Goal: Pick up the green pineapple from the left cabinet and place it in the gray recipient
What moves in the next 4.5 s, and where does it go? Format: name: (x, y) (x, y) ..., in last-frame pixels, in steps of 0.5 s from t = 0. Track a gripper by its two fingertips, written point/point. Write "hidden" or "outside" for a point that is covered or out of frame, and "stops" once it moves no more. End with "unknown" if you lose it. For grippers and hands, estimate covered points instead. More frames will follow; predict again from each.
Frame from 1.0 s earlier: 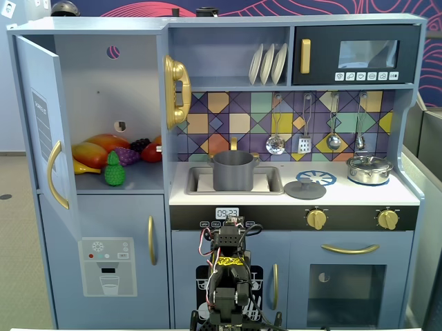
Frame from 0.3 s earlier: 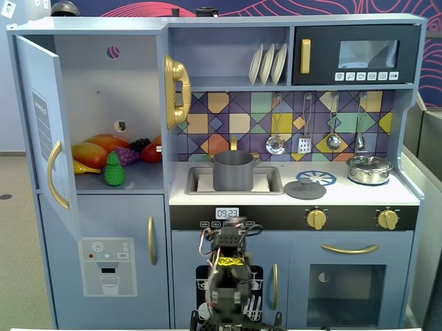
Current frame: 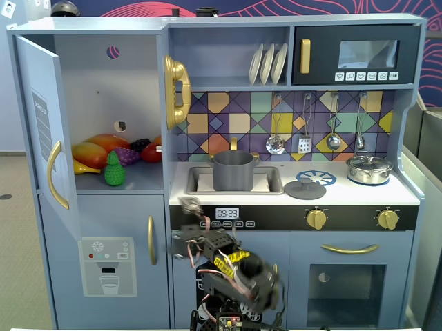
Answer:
green toy pineapple: (114, 170) (114, 170) (114, 170) (124, 157) (134, 145) (140, 138) hidden hidden (239, 168) (239, 168)
black robot gripper: (164, 249)/(168, 248) (114, 194)/(119, 193) (101, 181)/(130, 170) (111, 168)/(138, 159) (122, 155)/(146, 148) (150, 149)/(173, 143) (204, 152)/(226, 150) (225, 146)/(250, 149) (228, 196)/(246, 200) (230, 244)/(237, 245)

